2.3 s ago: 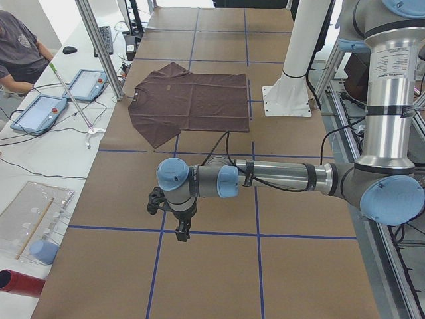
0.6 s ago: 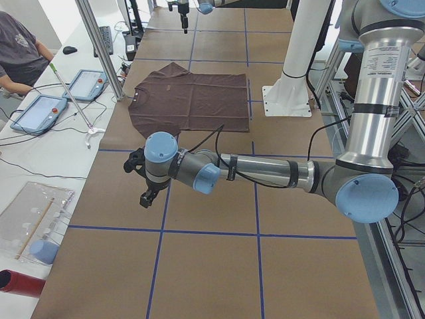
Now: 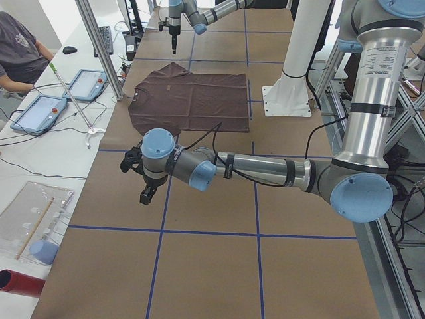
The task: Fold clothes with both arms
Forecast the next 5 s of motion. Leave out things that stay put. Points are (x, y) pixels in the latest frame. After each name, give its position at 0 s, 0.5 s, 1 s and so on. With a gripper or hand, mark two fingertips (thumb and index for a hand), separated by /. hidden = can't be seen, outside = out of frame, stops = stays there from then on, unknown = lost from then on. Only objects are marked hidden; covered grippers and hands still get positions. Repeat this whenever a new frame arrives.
robot's left gripper: (148, 200)/(160, 180) (146, 199)/(158, 179) (145, 198)/(157, 178) (145, 197)/(157, 177) (145, 196)/(157, 177) (144, 196)/(156, 176) (143, 195)/(156, 175) (144, 196)/(156, 176) (144, 196)/(156, 176) (137, 185)/(148, 166) (148, 161)/(152, 144)
robot's right gripper: (174, 55)/(175, 50) (172, 64)/(173, 57) (173, 65)/(174, 59) (173, 65)/(174, 60) (174, 65)/(174, 62) (173, 64)/(173, 64) (169, 65)/(169, 65) (169, 78)/(169, 78) (170, 86)/(170, 84) (170, 85)/(170, 79) (175, 66)/(178, 60)

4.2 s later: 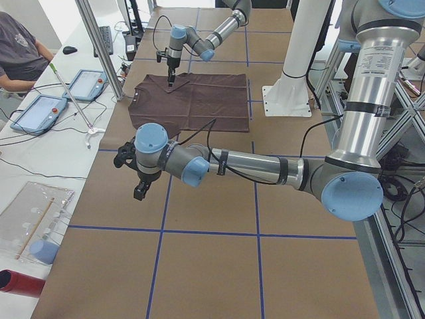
robot's left gripper: (141, 195)/(154, 175) (140, 171)/(148, 153) (154, 156)/(156, 140) (155, 152)/(156, 138) (158, 150)/(160, 137) (158, 149)/(159, 136) (156, 151)/(158, 139) (155, 150)/(156, 138) (154, 149)/(156, 139) (154, 146)/(155, 141) (153, 138)/(153, 137)
robot's right gripper: (170, 87)/(170, 82) (172, 79)/(173, 72) (179, 56)/(181, 51) (183, 47)/(184, 42) stops

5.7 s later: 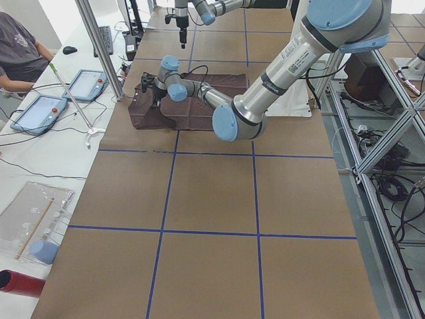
black computer mouse: (70, 50) (70, 50) (71, 51) (75, 53) (78, 55) stops
hand on the right: outside outside (57, 46)/(63, 46) (64, 50)/(72, 50) (69, 54)/(80, 54) (39, 63)/(46, 65) (11, 71)/(14, 75) (8, 72)/(10, 78) (5, 74)/(6, 81) (2, 76)/(2, 84) (1, 76)/(1, 84)
robot's left gripper: (153, 109)/(153, 109) (160, 107)/(160, 106) (162, 104)/(162, 104) (165, 105)/(165, 100) (171, 104)/(171, 91) (184, 108)/(186, 95) (192, 109)/(195, 96) stops
robot's right gripper: (184, 49)/(186, 44) (184, 49)/(185, 44) (184, 49)/(185, 44) (184, 50)/(186, 45) (187, 51)/(189, 46) (211, 59)/(214, 53) (235, 74)/(238, 69) (240, 76)/(243, 70) (242, 77)/(244, 71) (244, 78)/(246, 74) (245, 76)/(245, 76)

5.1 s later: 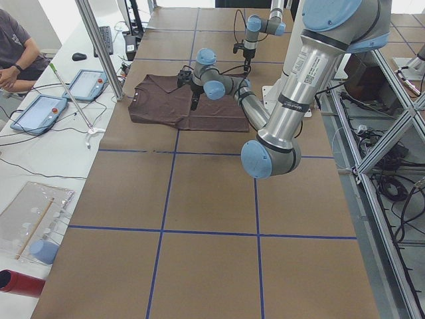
robot's left gripper: (192, 110)/(195, 97) (206, 118)/(205, 104) (238, 124)/(233, 110) (247, 132)/(241, 121) (248, 135)/(242, 124) (248, 135)/(242, 126) (247, 135)/(243, 126) (247, 133)/(243, 127) (246, 131)/(244, 128) (246, 127)/(246, 127) (255, 116)/(255, 115)
robot's right gripper: (245, 76)/(245, 75) (245, 72)/(245, 72) (244, 70)/(244, 70) (244, 69)/(244, 69) (244, 69)/(244, 69) (243, 69)/(243, 69) (243, 69)/(243, 69) (243, 69)/(243, 68) (243, 69)/(243, 69) (243, 68)/(243, 68) (253, 61)/(253, 61)

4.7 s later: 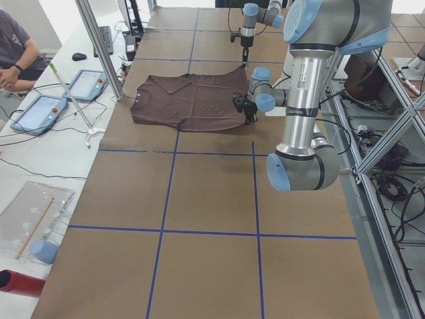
brown t-shirt: (191, 101) (195, 100) (199, 100) (201, 99) (194, 100) (188, 101) (184, 101) stops
robot's left gripper: (247, 124)/(247, 124) (262, 111)/(262, 110) (266, 108)/(266, 107) (234, 102)/(234, 101) (199, 115)/(199, 114) (177, 118)/(177, 118) (163, 119)/(163, 119) (161, 120)/(161, 120) (160, 118)/(160, 118) (161, 120)/(161, 111) (164, 117)/(164, 104)
robot's right gripper: (244, 67)/(244, 67) (259, 57)/(259, 57) (256, 55)/(256, 55) (224, 59)/(224, 59) (196, 58)/(196, 58) (181, 62)/(181, 62) (176, 64)/(176, 64) (171, 63)/(171, 63) (168, 63)/(168, 63) (168, 65)/(169, 63) (180, 64)/(183, 60)

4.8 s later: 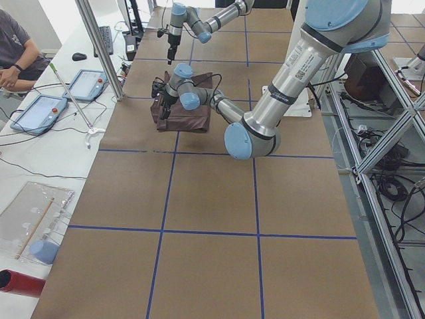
brown t-shirt: (182, 102) (182, 102) (182, 102) (182, 102) (190, 99) (214, 89) (229, 82) stops
robot's left gripper: (162, 119)/(163, 106) (165, 115)/(166, 102) (165, 113)/(166, 100) (165, 113)/(166, 100) (165, 113)/(166, 99) (165, 111)/(166, 98) (168, 109)/(169, 95) (200, 111)/(197, 98) (232, 111)/(225, 100) (236, 113)/(228, 103) (233, 112)/(230, 108)
robot's right gripper: (172, 65)/(175, 60) (193, 67)/(197, 63) (206, 76)/(208, 71) (209, 78)/(210, 76) (216, 75)/(216, 74) (248, 66)/(248, 66) (262, 63)/(261, 62) (241, 55)/(240, 53) (226, 50)/(226, 48) stops

